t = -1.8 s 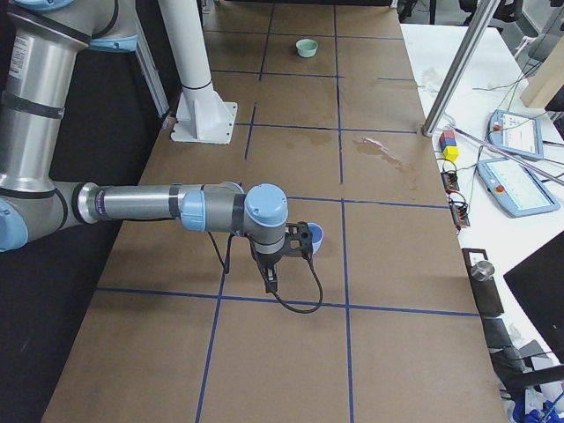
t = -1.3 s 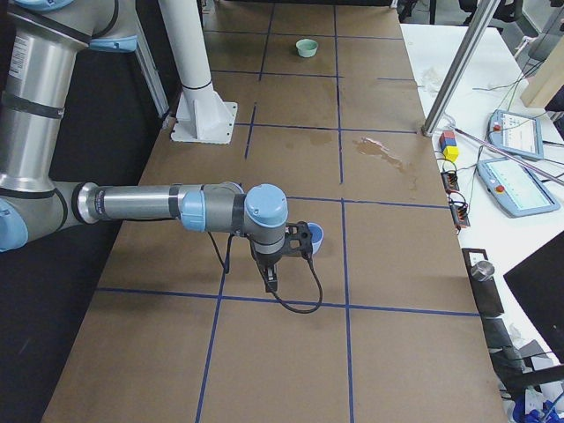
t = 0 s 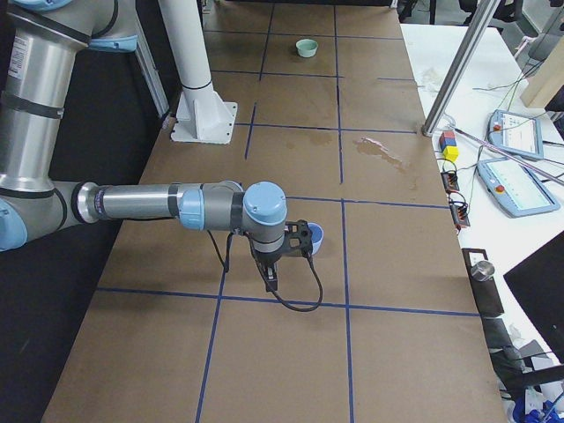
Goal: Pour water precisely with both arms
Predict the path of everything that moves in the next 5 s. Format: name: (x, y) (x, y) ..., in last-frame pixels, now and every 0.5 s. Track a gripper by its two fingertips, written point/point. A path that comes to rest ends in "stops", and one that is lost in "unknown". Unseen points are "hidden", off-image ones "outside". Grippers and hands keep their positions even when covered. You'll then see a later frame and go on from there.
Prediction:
pale green bowl: (307, 48) (307, 48) (307, 48) (307, 48) (307, 48) (307, 48) (307, 48) (311, 50) (315, 53) (314, 71) (307, 97)
robot's left gripper: outside outside (306, 4)/(303, 11) (306, 23)/(304, 29) (308, 36)/(307, 43) (307, 41)/(307, 46) (307, 43)/(307, 46) (309, 45)/(309, 45) (316, 46)/(316, 47) (316, 65)/(316, 66) (307, 93)/(306, 93)
robot's right gripper: (266, 255)/(271, 286) (266, 254)/(271, 284) (264, 250)/(269, 280) (264, 245)/(270, 275) (265, 243)/(271, 273) (266, 242)/(272, 272) stops

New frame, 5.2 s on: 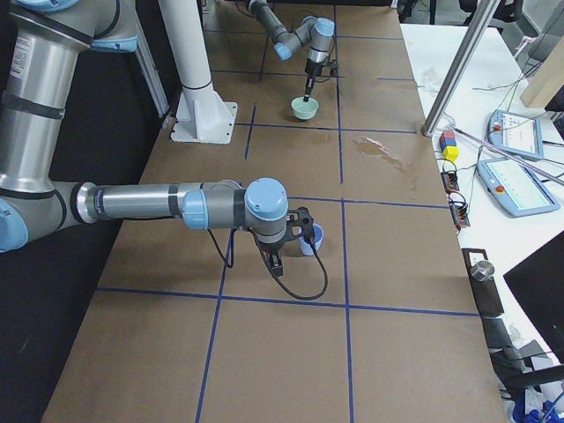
pale green bowl: (305, 108) (307, 113) (310, 118) (312, 122) stops
robot's left gripper: (307, 101)/(307, 101) (312, 111)/(312, 112) (314, 115)/(314, 116) (313, 115)/(313, 117) (313, 104)/(312, 111) (309, 88)/(309, 93) (309, 81)/(308, 86) (309, 80)/(309, 84) stops
robot's right gripper: (269, 240)/(276, 270) (269, 240)/(276, 269) (269, 240)/(276, 269) (271, 239)/(278, 268) (277, 232)/(284, 260) (284, 218)/(288, 246) (292, 213)/(292, 238) (293, 224)/(292, 247) (293, 227)/(292, 250) (297, 229)/(295, 251) (300, 227)/(299, 248)

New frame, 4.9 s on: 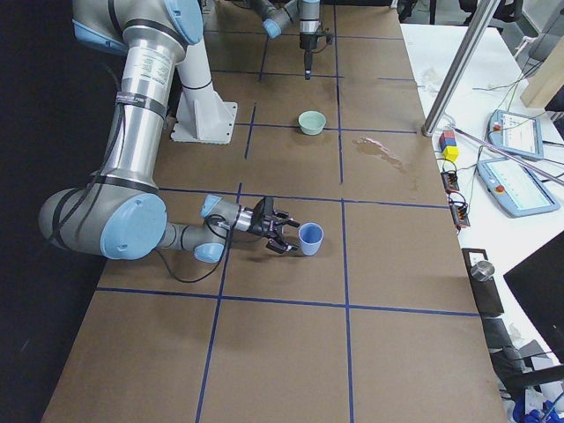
blue cup: (310, 239) (310, 239) (310, 239) (310, 239) (310, 239) (312, 238) (313, 238) (320, 217) (331, 183) (339, 149) (331, 136)
robot's right gripper: (300, 228)/(298, 249) (302, 228)/(300, 250) (305, 229)/(303, 251) (311, 230)/(309, 252) (313, 232)/(311, 254) (317, 229)/(315, 251) (320, 231)/(318, 251) (329, 223)/(329, 240) (334, 182)/(339, 197) (342, 144)/(348, 157) (332, 127)/(338, 136)

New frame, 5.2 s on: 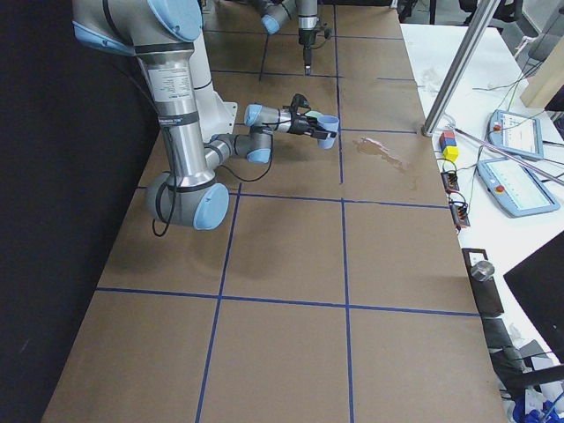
blue cup: (327, 131) (324, 127) (321, 123) (318, 118) (319, 117) (319, 115) (319, 113) (318, 111) (317, 113) (316, 115) (315, 119)
robot's right gripper: (327, 127)/(334, 133) (321, 122)/(328, 124) (318, 120)/(326, 115) (319, 122)/(326, 113) (319, 124)/(327, 112) (320, 124)/(328, 109) (320, 123)/(327, 107) (320, 122)/(327, 105) (318, 121)/(324, 107) (318, 119)/(323, 113) (319, 114)/(322, 117)

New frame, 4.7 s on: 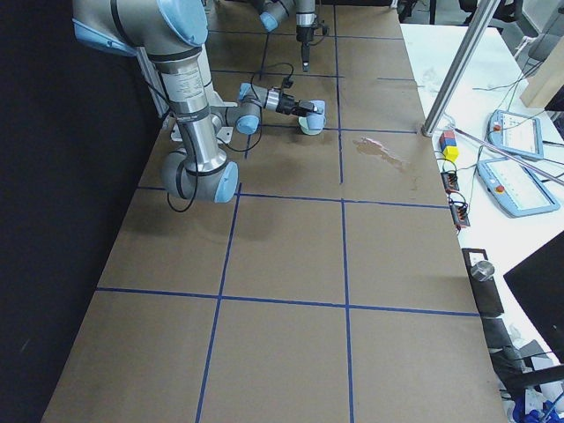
blue cup: (316, 115) (314, 121) (313, 145) (311, 177) (310, 203) (311, 213) (313, 224) (314, 232) (316, 238) stops
robot's right gripper: (318, 116)/(323, 114) (318, 117)/(321, 125) (317, 140)/(319, 152) (318, 169)/(319, 185) (315, 201)/(316, 218) (316, 213)/(315, 231) (320, 222)/(319, 240) (323, 229)/(322, 247) (323, 232)/(322, 251) (322, 235)/(320, 256) (321, 234)/(319, 256)

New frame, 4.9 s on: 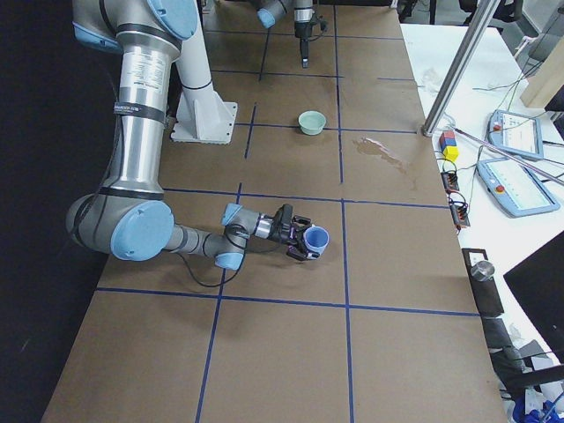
robot's left gripper: (305, 66)/(306, 70) (305, 66)/(306, 70) (305, 66)/(306, 70) (305, 66)/(306, 70) (305, 67)/(306, 71) (303, 75)/(304, 80) (303, 92)/(305, 99) (308, 101)/(310, 109) (309, 109)/(311, 117) (309, 114)/(310, 119) (308, 116)/(309, 120)
robot's right gripper: (322, 234)/(319, 256) (320, 234)/(318, 257) (318, 233)/(316, 256) (317, 227)/(315, 250) (316, 220)/(315, 243) (324, 218)/(324, 242) (337, 217)/(339, 242) (342, 228)/(346, 256) (331, 243)/(341, 272) (306, 243)/(316, 273) (290, 248)/(304, 276)

